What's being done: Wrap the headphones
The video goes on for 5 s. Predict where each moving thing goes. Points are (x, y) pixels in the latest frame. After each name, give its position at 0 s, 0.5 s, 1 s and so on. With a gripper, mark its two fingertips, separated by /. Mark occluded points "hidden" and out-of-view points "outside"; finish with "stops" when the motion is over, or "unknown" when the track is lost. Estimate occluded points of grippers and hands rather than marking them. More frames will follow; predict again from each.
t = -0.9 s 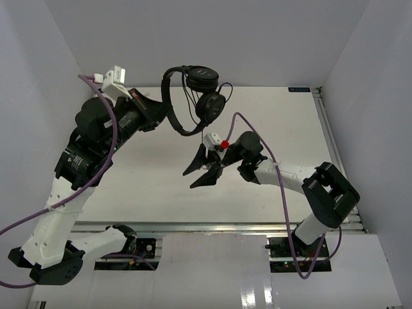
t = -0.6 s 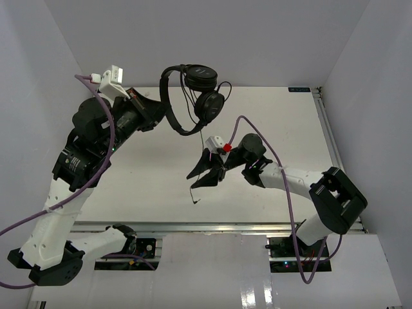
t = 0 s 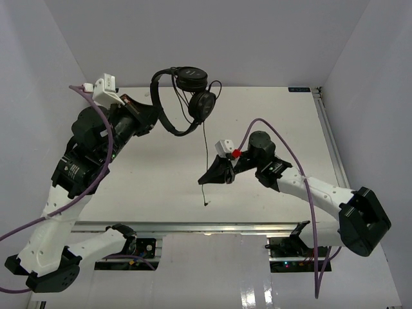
black wired headphones: (185, 101) (182, 103) (192, 124) (196, 159) (203, 171) (206, 172) (206, 163) (207, 154) (206, 148) (200, 146) (196, 153)
robot's left gripper: (161, 107)/(161, 107) (159, 111)/(159, 111) (168, 128)/(168, 128) (176, 159)/(176, 159) (184, 172)/(184, 172) (187, 169)/(187, 169) (184, 160)/(184, 160) (185, 149)/(185, 149) (186, 146)/(186, 146) (180, 151)/(180, 151) (179, 162)/(179, 162)
robot's right gripper: (198, 182)/(197, 182) (212, 182)/(212, 181) (221, 164)/(221, 164) (225, 141)/(225, 141) (224, 143)/(224, 143) (218, 155)/(218, 154) (216, 161)/(216, 161) (213, 162)/(213, 160) (212, 161)/(212, 160) (211, 165)/(211, 165) (208, 170)/(208, 170)

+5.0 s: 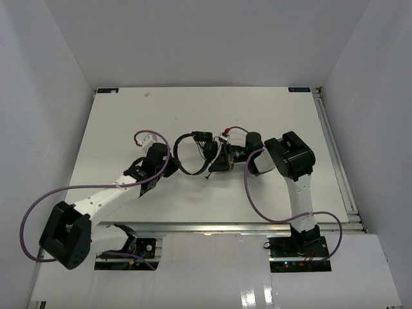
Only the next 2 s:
robot's left gripper: (179, 162)/(179, 162) (175, 167)/(175, 167) (176, 166)/(178, 164) (170, 159)/(187, 151) (154, 163)/(171, 171)
robot's right gripper: (208, 170)/(208, 170) (209, 169)/(210, 169) (211, 163)/(212, 162) (228, 158)/(238, 146) (257, 154)/(275, 142)

